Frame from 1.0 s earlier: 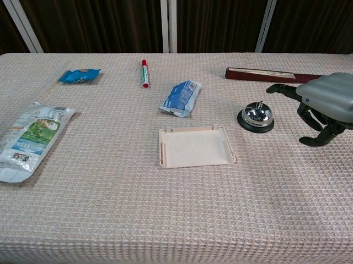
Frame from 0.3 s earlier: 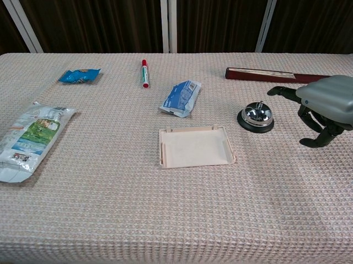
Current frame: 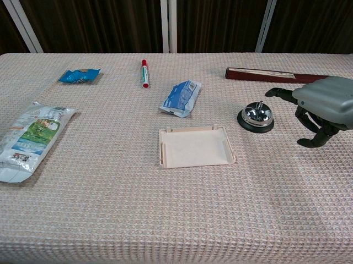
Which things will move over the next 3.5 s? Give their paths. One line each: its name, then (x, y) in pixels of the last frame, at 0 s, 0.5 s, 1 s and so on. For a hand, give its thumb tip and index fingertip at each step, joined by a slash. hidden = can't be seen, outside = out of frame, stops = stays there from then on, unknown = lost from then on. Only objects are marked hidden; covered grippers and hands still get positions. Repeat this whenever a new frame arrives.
right robot hand: (298, 141)/(266, 95) (293, 143)/(261, 98) (288, 139)/(257, 92) (287, 142)/(257, 96) (293, 150)/(261, 102) (287, 139)/(258, 92) (293, 150)/(261, 102) outside

